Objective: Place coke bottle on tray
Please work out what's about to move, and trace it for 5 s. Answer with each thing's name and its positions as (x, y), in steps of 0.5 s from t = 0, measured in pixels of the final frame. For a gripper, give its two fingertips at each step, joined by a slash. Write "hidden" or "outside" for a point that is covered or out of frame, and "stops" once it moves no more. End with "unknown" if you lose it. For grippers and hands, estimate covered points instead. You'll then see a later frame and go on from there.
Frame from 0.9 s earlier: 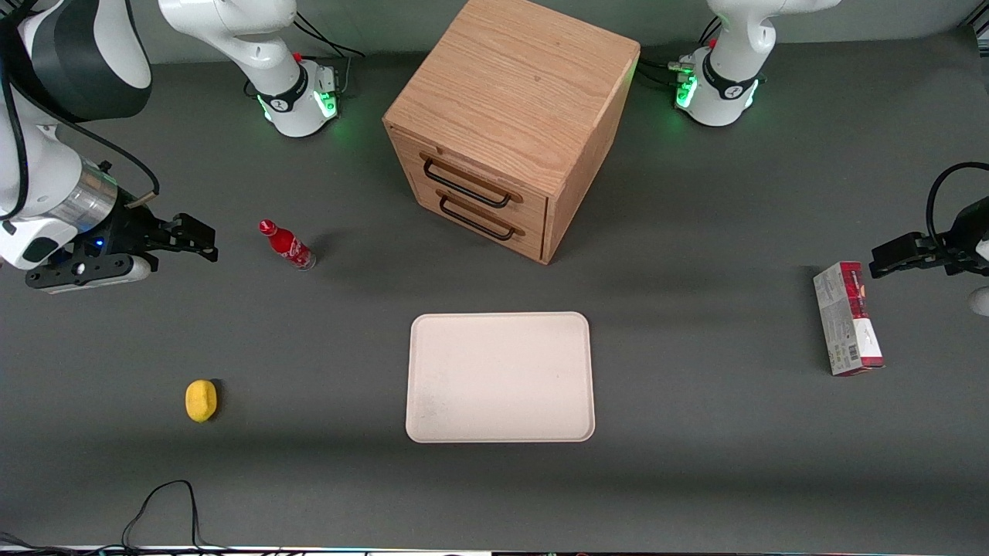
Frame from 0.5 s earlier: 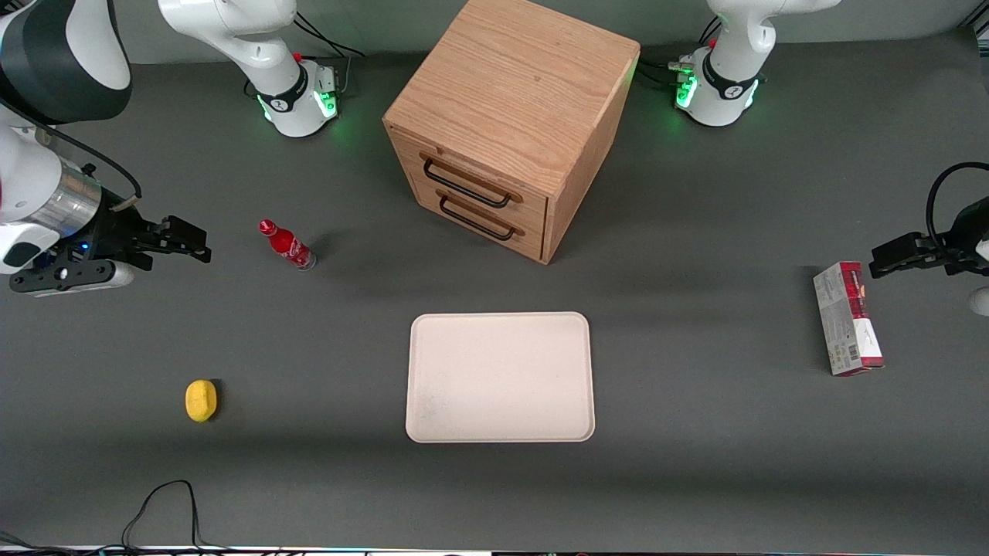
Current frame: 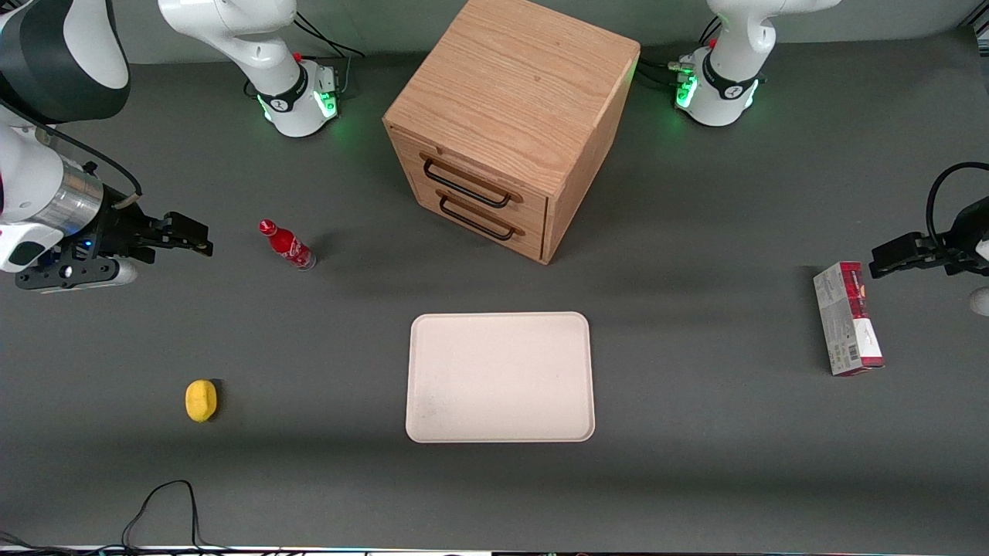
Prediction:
red coke bottle: (289, 246) (289, 246) (289, 246) (289, 246) (289, 246) (289, 246) (290, 246) (291, 246) (282, 240) (242, 220) (203, 202)
gripper: (156, 257)/(209, 251) (162, 249)/(215, 243) (171, 178)/(222, 170) (179, 170)/(229, 163) (212, 204)/(257, 199) (247, 226)/(288, 220) (253, 229)/(294, 223) (262, 230)/(289, 226) (270, 230)/(283, 228) (252, 217)/(267, 215) (164, 182)/(182, 179)

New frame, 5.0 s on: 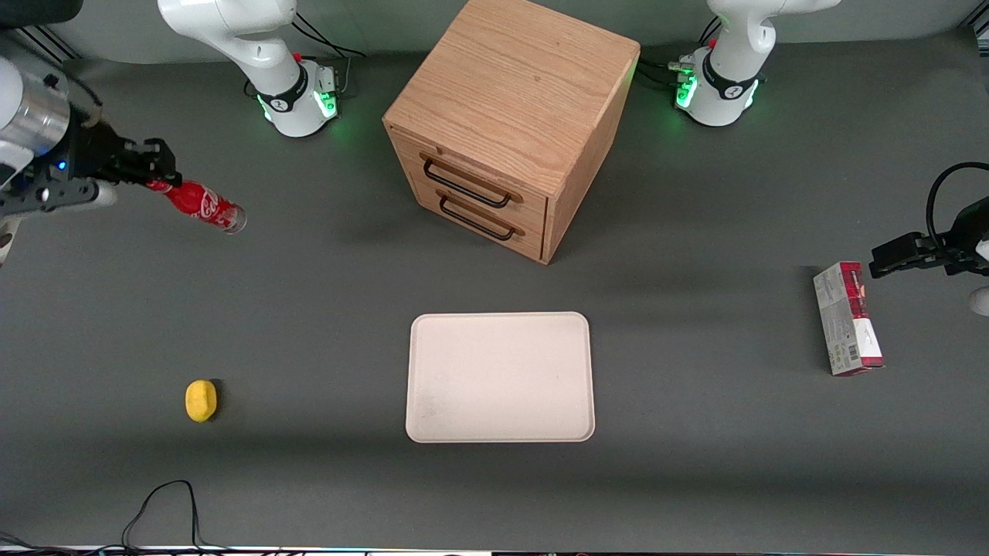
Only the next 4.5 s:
red coke bottle: (201, 204) (227, 261) (364, 356) (402, 393) (417, 408) stops
gripper: (162, 185)/(180, 182) (189, 246)/(207, 246) (348, 349)/(364, 354) (399, 389)/(414, 394) (400, 390)/(414, 396) (391, 387)/(422, 400) (383, 384)/(426, 402) (362, 363)/(408, 381) (237, 312)/(291, 315) (141, 217)/(195, 208)

